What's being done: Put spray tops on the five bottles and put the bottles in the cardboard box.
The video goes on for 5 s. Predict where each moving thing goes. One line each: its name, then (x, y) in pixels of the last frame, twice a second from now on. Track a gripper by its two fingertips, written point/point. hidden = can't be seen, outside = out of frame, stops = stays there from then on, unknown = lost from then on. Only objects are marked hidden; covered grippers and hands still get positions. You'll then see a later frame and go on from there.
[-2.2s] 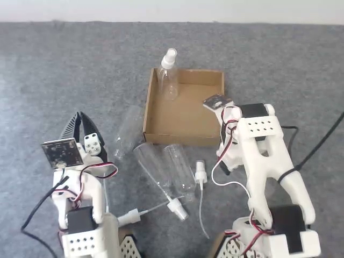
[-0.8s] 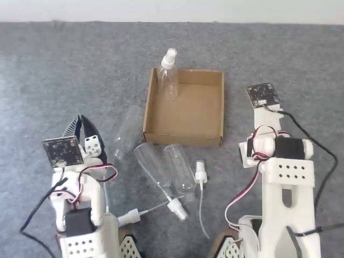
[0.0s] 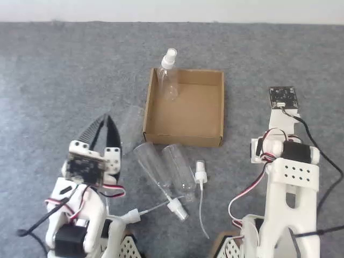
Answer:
white spray top with tube: (201, 182) (201, 182) (201, 182) (201, 182) (201, 182) (200, 181) (199, 181) (196, 180) (193, 178) (191, 175) (184, 168)
clear plastic bottle: (153, 167) hidden hidden hidden hidden (152, 167) (148, 170) (143, 172) (139, 173) stops
white spray top with tube: (172, 202) (172, 202) (172, 202) (172, 202) (172, 202) (171, 203) (170, 205) (166, 208) (161, 211) stops
left gripper: (105, 114)/(109, 114) (132, 130)/(137, 132) (159, 147)/(165, 150) (174, 160)/(185, 164) (178, 164)/(193, 167) (184, 164)/(199, 167) (190, 165)/(203, 168) (193, 165)/(205, 167) (193, 162)/(202, 165) (190, 158)/(200, 161) (183, 151)/(192, 154)

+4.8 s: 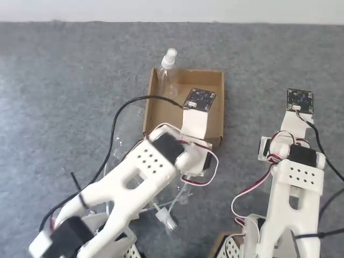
clear plastic bottle: (275, 166) (276, 164) (277, 162) (278, 160) (264, 159) (250, 158) (236, 156) (224, 150) (213, 145) (200, 142) (199, 141)
white spray top with tube: (189, 174) (176, 159) (163, 144) (150, 129) (141, 122) (132, 116) (122, 108) (113, 98) (113, 99) (127, 101) (129, 101)
left gripper: (188, 157)/(198, 160) (174, 142)/(184, 144) (161, 126)/(171, 127) (147, 111)/(157, 111) (134, 105)/(145, 105) (121, 100)/(132, 100) (107, 93)/(120, 93) (91, 84)/(107, 85) (90, 86)/(107, 87) (107, 86)/(124, 89) (109, 87)/(126, 89)
right gripper: (267, 155)/(290, 160) (267, 154)/(291, 159) (267, 154)/(291, 157) (267, 154)/(291, 156) (251, 151)/(275, 150) (234, 148)/(259, 144) (219, 146)/(243, 137) (207, 143)/(231, 131) (194, 142)/(217, 129) (179, 140)/(202, 123) (178, 139)/(200, 121)

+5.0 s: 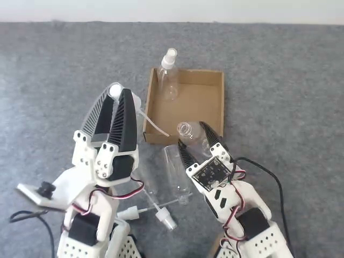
clear plastic bottle: (199, 141) (196, 143) (192, 144) (189, 146) (193, 144) (197, 143) (198, 143) (200, 147) (201, 147) stops
white spray top with tube: (129, 101) (137, 103) (145, 106) (153, 109) (162, 113) (171, 117) (175, 121) (182, 126) (185, 128) stops
left gripper: (109, 87)/(126, 89) (118, 89)/(135, 91) (127, 91)/(144, 93) (136, 94)/(152, 96) (147, 98)/(162, 101) (158, 102)/(172, 106) (163, 105)/(177, 110) (170, 111)/(184, 116) (172, 113)/(185, 118) stops
right gripper: (178, 139)/(200, 121) (175, 142)/(197, 123) (172, 145)/(193, 125) (169, 147)/(189, 127) (173, 145)/(193, 125) (177, 142)/(198, 123) (178, 142)/(199, 123) (181, 147)/(202, 129) (183, 147)/(204, 128) (183, 145)/(204, 125) (182, 145)/(203, 124)

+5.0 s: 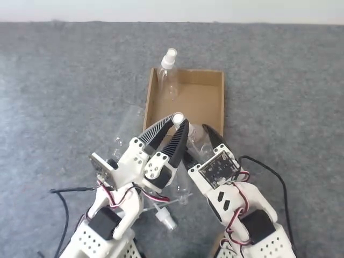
clear plastic bottle: (201, 145) (200, 144) (200, 144) (202, 143) (211, 138) (215, 133) (219, 127) (219, 112) (213, 106) (204, 108) (196, 109)
white spray top with tube: (187, 129) (187, 129) (187, 129) (190, 127) (203, 119) (209, 113) (216, 108) (224, 98) (231, 95) (230, 96) (222, 105)
left gripper: (173, 114)/(187, 119) (173, 114)/(187, 119) (174, 116)/(189, 121) (176, 120)/(193, 125) (178, 123)/(196, 129) (176, 121)/(194, 127) (165, 115)/(183, 120) (160, 112)/(179, 117) (164, 115)/(182, 119) (174, 120)/(192, 127) (167, 116)/(185, 121)
right gripper: (182, 145)/(203, 124) (181, 145)/(202, 125) (180, 145)/(201, 125) (183, 143)/(204, 124) (193, 133)/(217, 118) (197, 123)/(223, 112) (203, 117)/(231, 108) (205, 104)/(236, 94) (207, 101)/(239, 98) (203, 102)/(233, 101) (195, 107)/(225, 106)

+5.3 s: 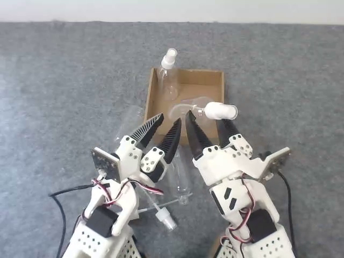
clear plastic bottle: (190, 110) (202, 109) (204, 112) (207, 114) (199, 104) (188, 93) (182, 89) (171, 91) (166, 93) stops
white spray top with tube: (217, 111) (227, 108) (224, 110) (227, 110) (215, 96) (196, 77) (185, 70) (171, 72) (166, 73) stops
clear bottle with white spray top: (169, 76) (169, 76) (169, 76) (169, 76) (169, 76) (169, 76) (169, 76) (169, 76) (168, 71) (168, 67) (168, 67)
left gripper: (162, 113)/(180, 118) (126, 104)/(136, 106) (85, 101)/(88, 101) (71, 102)/(74, 102) (71, 103)/(75, 103) (71, 103)/(74, 103) (70, 103)/(74, 103) (70, 103)/(74, 103) (63, 103)/(67, 103) (58, 103)/(61, 103) (58, 103)/(61, 103)
right gripper: (190, 110)/(219, 109) (201, 107)/(231, 106) (201, 110)/(231, 107) (203, 110)/(233, 106) (192, 100)/(222, 96) (177, 86)/(204, 81) (168, 80)/(194, 75) (159, 85)/(182, 79) (154, 86)/(177, 80) (152, 86)/(175, 81) (154, 89)/(177, 83)

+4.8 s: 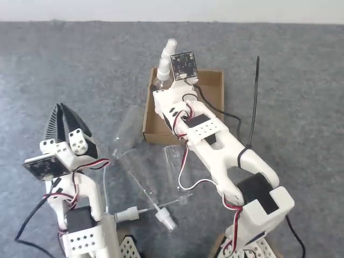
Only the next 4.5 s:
clear plastic bottle: (163, 94) (169, 96) (168, 98) stops
white spray top with tube: (163, 73) (170, 76) (169, 78) (168, 80) stops
right gripper: (152, 86)/(175, 81) (157, 92)/(181, 86) (157, 96)/(180, 88) (156, 99)/(180, 91) (155, 102)/(180, 93) (155, 104)/(181, 94) (157, 108)/(184, 97) (170, 117)/(196, 106) (168, 145)/(193, 132) (165, 166)/(188, 151)

